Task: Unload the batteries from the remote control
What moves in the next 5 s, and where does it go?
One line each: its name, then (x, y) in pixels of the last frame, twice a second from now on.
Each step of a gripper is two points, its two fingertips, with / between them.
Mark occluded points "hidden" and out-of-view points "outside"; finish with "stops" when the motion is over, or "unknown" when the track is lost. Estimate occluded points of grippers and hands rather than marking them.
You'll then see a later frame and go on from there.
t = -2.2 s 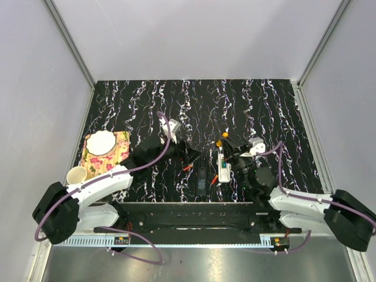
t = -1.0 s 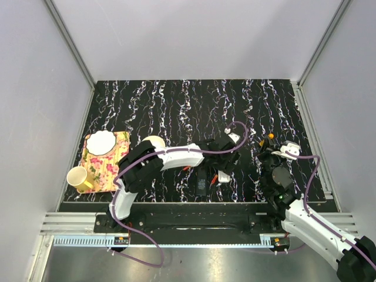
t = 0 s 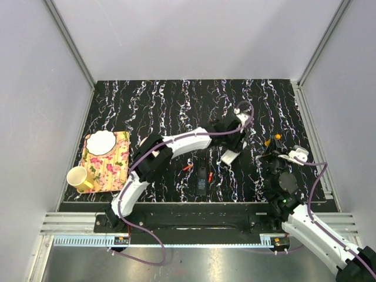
white remote control: (234, 153) (216, 146) (209, 146) stops
orange-handled screwdriver: (271, 142) (263, 142) (253, 143) (242, 145) (233, 143) (229, 135) (224, 132) (221, 133) (218, 135) (214, 131) (213, 128)
left gripper: (240, 152)/(229, 147) (221, 148)/(214, 140) (214, 150)/(205, 145) (213, 151)/(201, 152) (211, 149)/(197, 154) (205, 143)/(194, 147) (202, 144)/(192, 147) (202, 145)/(193, 150) (202, 147)/(194, 152) stops
right gripper: (271, 139)/(276, 139) (264, 140)/(268, 139) (253, 141)/(258, 139) (242, 143)/(246, 140) (233, 141)/(237, 138) (228, 133)/(232, 130) (224, 129)/(228, 127) (221, 131)/(225, 128) (217, 132)/(221, 130) (213, 129)/(217, 126) (212, 127)/(216, 124)

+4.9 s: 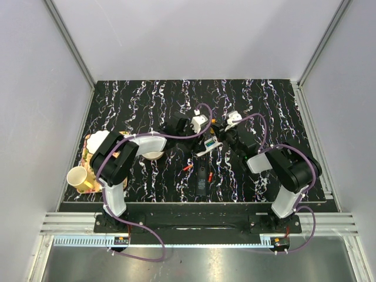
orange-handled screwdriver: (213, 129) (214, 128) (217, 128) (224, 129) (226, 128) (225, 127) (222, 126) (218, 127) (221, 125) (223, 125) (224, 126)
right gripper: (212, 127)/(216, 124) (214, 126)/(217, 123) (217, 126)/(220, 123) (226, 126)/(229, 123) (228, 125)/(231, 122) (226, 124)/(230, 121) (224, 123)/(228, 120) (219, 124)/(223, 121) (222, 122)/(225, 119) (224, 122)/(228, 119) (226, 122)/(229, 119)

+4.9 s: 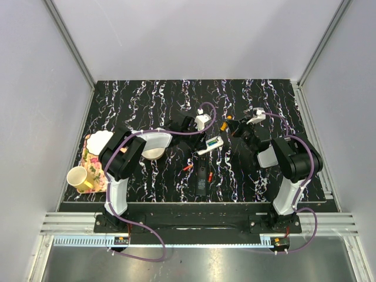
orange-handled screwdriver: (224, 126) (224, 126) (221, 124) (216, 127) (218, 128) (224, 128) (225, 127) (223, 126) (220, 125) (214, 127) (214, 127)
right gripper: (226, 122)/(229, 119) (226, 122)/(229, 119) (223, 120)/(227, 117) (217, 123)/(221, 120) (220, 124)/(223, 121) (225, 125)/(228, 122) (226, 124)/(229, 121) (224, 123)/(228, 120) (221, 122)/(225, 119) (214, 123)/(219, 120) (215, 123)/(219, 120)

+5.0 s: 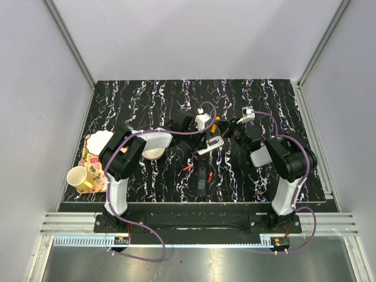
orange-handled screwdriver: (214, 127) (218, 122) (226, 126) (229, 124) (230, 123) (230, 123) (230, 123) (230, 123) (229, 124) (228, 126) (227, 127)
left gripper: (206, 147)/(197, 152) (209, 140)/(198, 146) (206, 144)/(197, 148) (209, 150)/(200, 153) (207, 148)/(199, 151) (205, 144)/(197, 147) (204, 139)/(196, 143) (203, 136)/(196, 140) (203, 140)/(196, 144) (203, 144)/(196, 149) (206, 149)/(199, 153)
right gripper: (214, 123)/(219, 120) (219, 118)/(223, 115) (227, 122)/(231, 119) (230, 120)/(234, 117) (232, 119)/(236, 116) (232, 119)/(236, 116) (232, 119)/(236, 116) (232, 119)/(236, 116) (230, 120)/(235, 118) (229, 122)/(233, 119) (228, 123)/(232, 120)

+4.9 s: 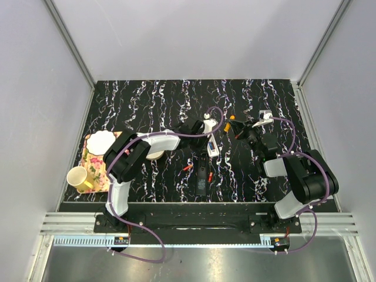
orange-handled screwdriver: (227, 127) (221, 131) (219, 133) (219, 132) (219, 134) (220, 135) (221, 135) (222, 134) (222, 133) (225, 133) (227, 134)
left gripper: (207, 149)/(200, 153) (202, 146)/(195, 149) (200, 144)/(193, 147) (202, 142)/(195, 146) (203, 142)/(196, 146) (204, 143)/(197, 146) (206, 144)/(199, 147) (207, 144)/(200, 148) (207, 145)/(200, 148) (208, 147)/(201, 150) (209, 148)/(201, 150)
right gripper: (229, 123)/(233, 120) (222, 127)/(226, 124) (219, 129)/(223, 126) (220, 128)/(224, 125) (220, 130)/(224, 128) (221, 131)/(225, 129) (223, 131)/(227, 129) (223, 130)/(227, 127) (224, 129)/(228, 126) (226, 129)/(230, 126) (229, 130)/(233, 128)

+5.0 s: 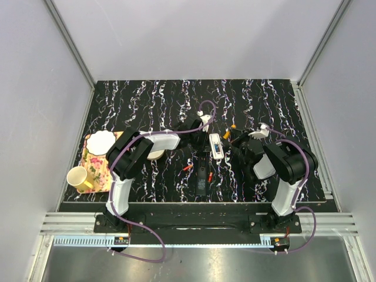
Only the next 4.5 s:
white remote control: (216, 146) (217, 146) (217, 146) (217, 150) (216, 151) (215, 152) stops
orange-handled screwdriver: (227, 134) (226, 135) (225, 135) (223, 137) (221, 139) (220, 139) (220, 140) (219, 141) (218, 141) (219, 135)
blue battery: (217, 148) (217, 148) (218, 148) (218, 151) (218, 153) (216, 154) (215, 155) (215, 160) (221, 192) (225, 207)
right gripper: (229, 130)/(233, 128) (227, 130)/(231, 129) (227, 131)/(231, 129) (224, 133)/(227, 130) (222, 134)/(225, 131) (221, 134)/(225, 132) (220, 135)/(224, 132) (219, 136)/(223, 134) (218, 137)/(222, 134) (219, 131)/(223, 128)

